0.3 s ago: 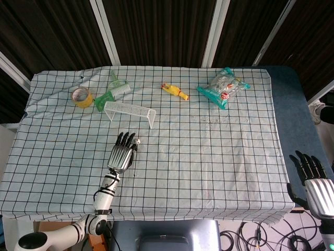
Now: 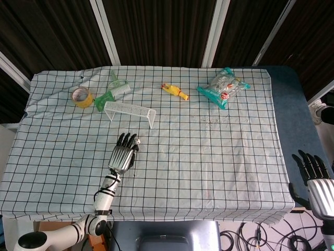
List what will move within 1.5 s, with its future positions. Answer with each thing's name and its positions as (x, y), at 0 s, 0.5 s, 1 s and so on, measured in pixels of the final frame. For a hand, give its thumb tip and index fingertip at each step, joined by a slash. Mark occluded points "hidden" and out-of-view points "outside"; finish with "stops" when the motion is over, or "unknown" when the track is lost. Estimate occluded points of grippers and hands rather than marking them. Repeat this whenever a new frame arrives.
small toy soccer ball: (137, 141) (141, 136) (140, 120) (139, 110)
left robot hand: (137, 145)/(136, 134) (133, 145)/(136, 132) (125, 141)/(128, 123) (95, 171)/(99, 147)

